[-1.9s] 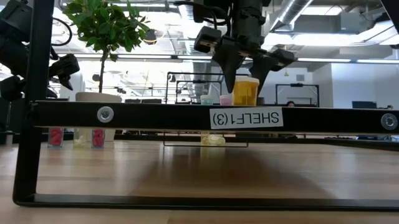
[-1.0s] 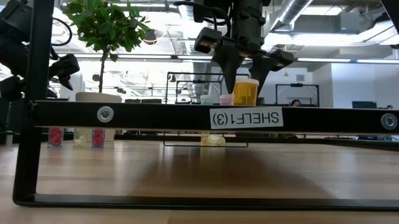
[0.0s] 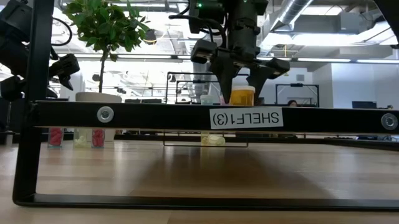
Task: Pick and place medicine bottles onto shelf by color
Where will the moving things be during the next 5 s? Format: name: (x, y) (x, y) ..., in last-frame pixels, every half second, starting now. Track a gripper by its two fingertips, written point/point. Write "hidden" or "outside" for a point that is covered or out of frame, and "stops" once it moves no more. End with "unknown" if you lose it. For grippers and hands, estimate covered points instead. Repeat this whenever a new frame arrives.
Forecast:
robot's right gripper: (223, 102)/(247, 107) (220, 102)/(249, 108) (224, 77)/(264, 89) (258, 30)/(297, 47) (343, 34)/(398, 39) outside outside outside outside outside outside

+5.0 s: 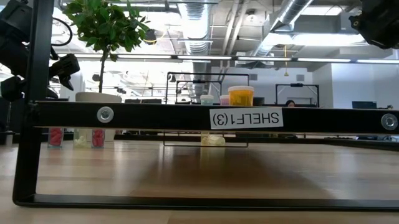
pale yellow medicine bottle: hidden hidden hidden (289, 74) (234, 85) (214, 96) (209, 100) (208, 102) (209, 102) (212, 102) (213, 106)
robot's right gripper: outside outside (348, 63)/(364, 65) (281, 58)/(294, 60) (227, 72)/(241, 73) (209, 81)/(223, 82) (204, 84)/(217, 86) (204, 85)/(216, 87) (204, 85)/(216, 87) (208, 84)/(219, 86) (208, 91)/(220, 93)

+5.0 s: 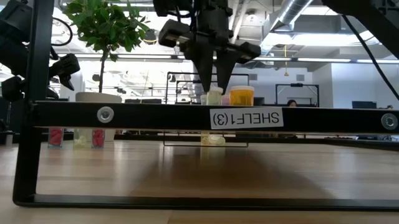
robot's right gripper: (209, 91)/(220, 93) (208, 93)/(220, 94) (205, 96)/(225, 97) (202, 65)/(230, 70) (232, 17)/(263, 24) outside outside outside outside outside outside

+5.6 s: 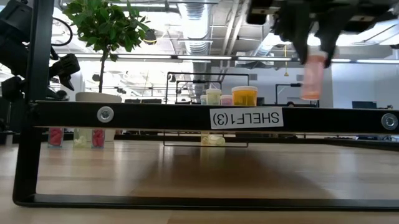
salmon pink medicine bottle: (314, 75) (279, 78) (253, 84) (239, 95) (230, 102) (229, 104) stops
robot's right gripper: (304, 62)/(322, 63) (262, 67)/(278, 71) (234, 68)/(250, 70) (223, 79)/(239, 81) (223, 91)/(239, 92) (220, 94)/(237, 94) (215, 71)/(246, 74) (209, 33)/(234, 39) (226, 35)/(247, 40) (252, 71)/(269, 73) (250, 86)/(260, 89)

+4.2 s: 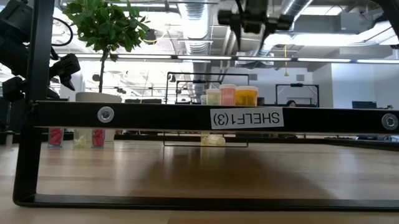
robot's right gripper: (239, 52)/(259, 54) (251, 79)/(265, 81) (241, 85)/(252, 88) (214, 74)/(229, 80) (200, 93)/(213, 98) (197, 103)/(210, 108) (197, 106)/(210, 111) (195, 115)/(208, 120) stops

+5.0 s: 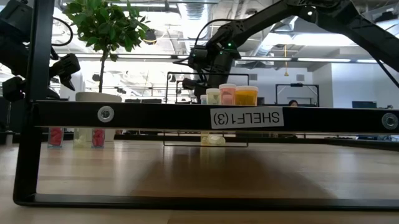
yellow bottle with brown pills: (204, 135) (204, 135) (204, 135) (204, 135) (203, 135) (203, 134) (220, 97) (237, 60) (285, 37) (319, 38) (295, 62)
robot's right gripper: (196, 117)/(209, 121) (195, 117)/(208, 121) (194, 122)/(208, 127) (194, 121)/(207, 126) (194, 124)/(206, 129) (195, 124)/(203, 127) (202, 96)/(209, 99) (228, 54)/(235, 56) (248, 18)/(257, 22) (317, 12)/(327, 18) (285, 51)/(296, 57)

